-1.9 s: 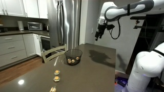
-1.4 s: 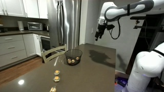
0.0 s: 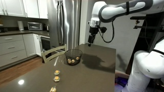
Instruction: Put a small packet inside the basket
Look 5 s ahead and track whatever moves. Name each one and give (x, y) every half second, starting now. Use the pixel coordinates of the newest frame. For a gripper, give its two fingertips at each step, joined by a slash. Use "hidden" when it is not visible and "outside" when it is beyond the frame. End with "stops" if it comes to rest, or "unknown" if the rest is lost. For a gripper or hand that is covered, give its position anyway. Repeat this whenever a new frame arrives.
gripper: (92, 43)/(89, 46) (88, 46)/(87, 50) (84, 53)/(85, 58) (81, 60)/(84, 66) (76, 63)/(79, 70) (71, 60)/(74, 68) (68, 61)/(69, 68) (64, 61)/(64, 68) (60, 62)/(60, 69) (58, 64)/(57, 71) (59, 66)/(58, 73)

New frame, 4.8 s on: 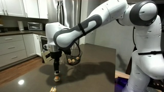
small clear packet with orange snack: (57, 73) (57, 73) (57, 73) (57, 73) (57, 73) (57, 73) (56, 72) (57, 66) (61, 59) (65, 52) (68, 55)
gripper: (58, 65)/(58, 72) (59, 66)/(58, 74) (59, 69)/(59, 74) (59, 68)/(58, 74) (59, 68)/(58, 74) (58, 70)/(58, 73) (58, 70)/(58, 72) (59, 66)/(59, 67) (63, 58)/(63, 58) (67, 51)/(67, 52) (70, 47)/(69, 48)

